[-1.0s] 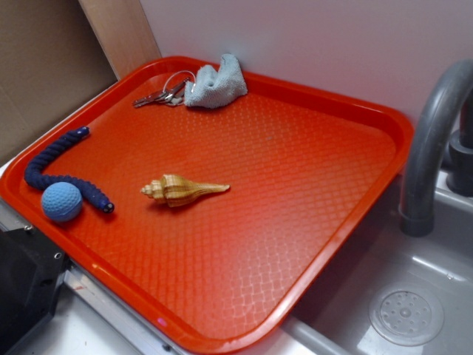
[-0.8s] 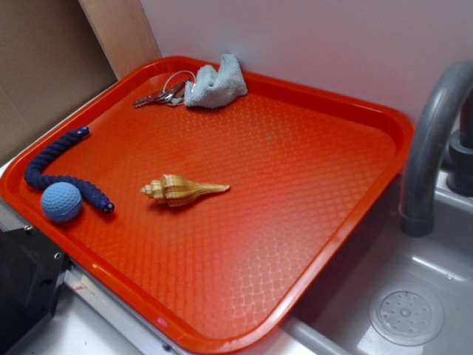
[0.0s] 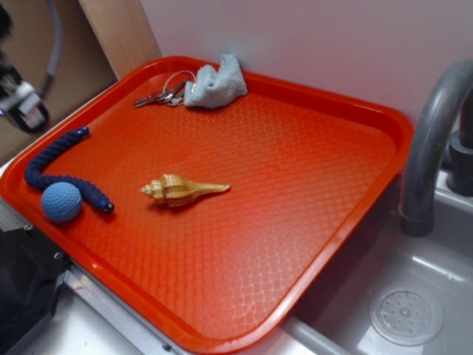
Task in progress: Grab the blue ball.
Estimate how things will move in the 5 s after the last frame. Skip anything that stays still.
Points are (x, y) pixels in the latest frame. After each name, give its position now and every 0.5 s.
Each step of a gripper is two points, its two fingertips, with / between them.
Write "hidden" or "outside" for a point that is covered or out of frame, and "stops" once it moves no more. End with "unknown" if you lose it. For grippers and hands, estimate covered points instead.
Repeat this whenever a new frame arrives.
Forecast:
blue dimpled ball: (61, 202) (61, 203) (63, 208) (73, 215) (81, 221) (79, 220) (78, 219) (76, 218) (70, 214) (72, 211) (75, 207)
robot's right gripper: (9, 109)/(40, 121) (56, 176)/(83, 194) (66, 199)/(87, 216) (62, 147)/(77, 158) (81, 27)/(90, 32) (37, 69)/(62, 82) (45, 145)/(79, 167) (82, 198)/(112, 225) (67, 209)/(98, 237) (57, 206)/(82, 226) (62, 206)/(82, 223)

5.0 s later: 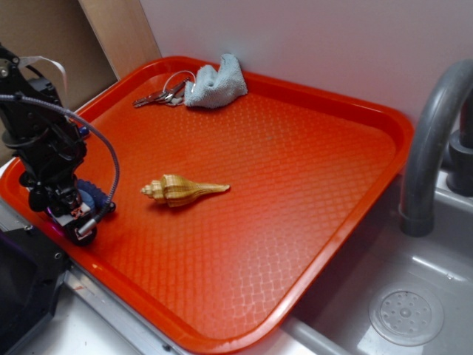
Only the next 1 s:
blue dimpled ball: (75, 207) (66, 141) (53, 31)
robot's right gripper: (62, 206)/(82, 223) (58, 154)/(80, 169) (43, 33)/(73, 42)

